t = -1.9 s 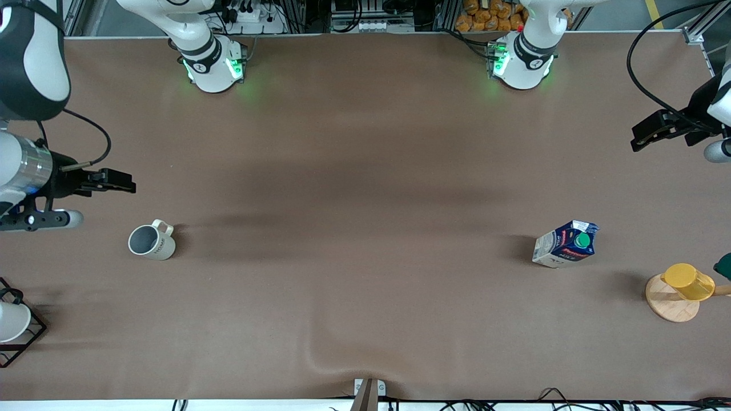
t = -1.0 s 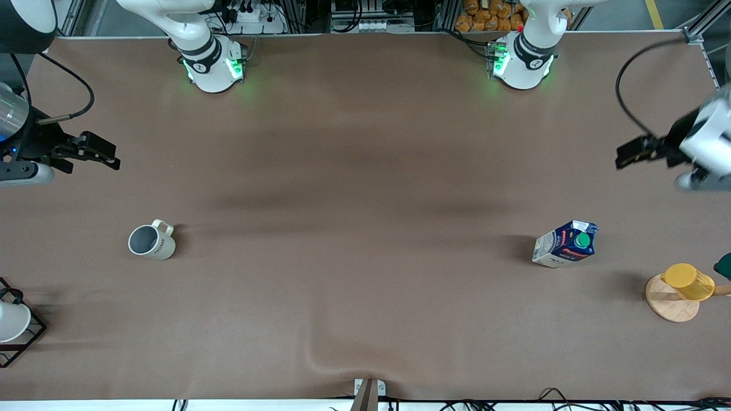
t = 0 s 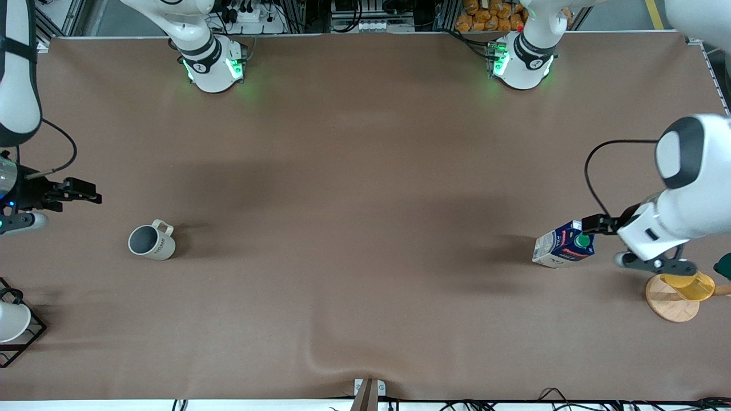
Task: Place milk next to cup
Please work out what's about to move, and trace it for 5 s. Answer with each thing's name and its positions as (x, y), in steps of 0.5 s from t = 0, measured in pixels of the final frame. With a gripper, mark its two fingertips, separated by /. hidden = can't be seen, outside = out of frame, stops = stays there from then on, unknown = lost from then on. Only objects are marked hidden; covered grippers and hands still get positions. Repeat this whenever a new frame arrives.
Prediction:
grey mug: (152, 240) (152, 240) (152, 240) (152, 240) (154, 240) (158, 238) (209, 234) (267, 230) (324, 226) (351, 226) (358, 225)
blue and white milk carton: (565, 244) (565, 244) (565, 244) (565, 244) (565, 244) (565, 244) (558, 242) (549, 239) (540, 235) (519, 228) (499, 220)
robot's left gripper: (585, 232)/(625, 237) (571, 237)/(609, 243) (567, 237)/(604, 243) (565, 237)/(600, 243) (566, 237)/(595, 242) (568, 238)/(589, 242) (570, 239)/(588, 242) (571, 235)/(589, 239) (550, 222)/(568, 228) (528, 214)/(546, 219) (504, 207)/(523, 211)
robot's right gripper: (64, 208)/(99, 200) (80, 224)/(111, 219) (98, 244)/(125, 239) (115, 246)/(135, 243) (135, 243)/(137, 243) (139, 242)/(140, 242) (167, 234)/(169, 234) (235, 223)/(236, 224) (310, 217)/(311, 217) (342, 218)/(343, 219) (340, 215)/(350, 222)

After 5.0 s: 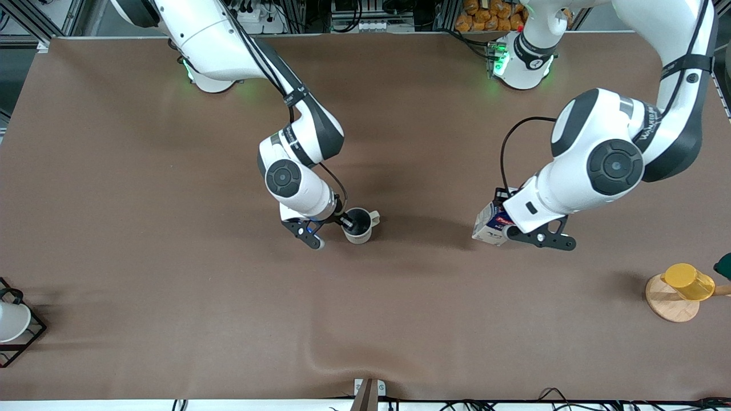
blue and white milk carton: (497, 219) (468, 206) (439, 193) (411, 175) (386, 168) (372, 177) (366, 182) stops
robot's left gripper: (503, 207)/(521, 210) (472, 196)/(491, 199) (435, 175)/(453, 177) (402, 158)/(419, 159) (375, 152)/(392, 152) (363, 164)/(379, 164) (357, 169)/(373, 169) (357, 175)/(373, 175) (357, 178)/(374, 178) (349, 180)/(382, 179) (360, 172)/(396, 170)
robot's right gripper: (338, 215)/(350, 223) (289, 211)/(315, 231) (224, 222)/(253, 240) (182, 230)/(214, 242) (119, 236)/(152, 242) (82, 213)/(120, 218) (82, 199)/(120, 204) (74, 182)/(115, 187) stops

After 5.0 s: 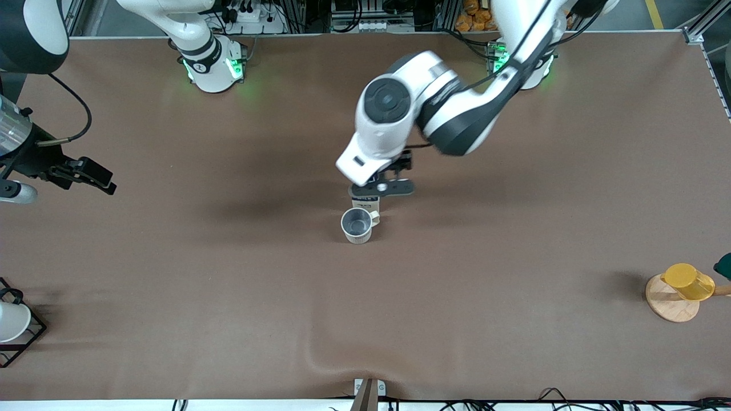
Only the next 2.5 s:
robot's left gripper: (357, 173)/(394, 171) (433, 176)/(475, 170) (519, 188)/(562, 179) (584, 176)/(630, 168) (633, 161)/(682, 156) (634, 157)/(683, 154)

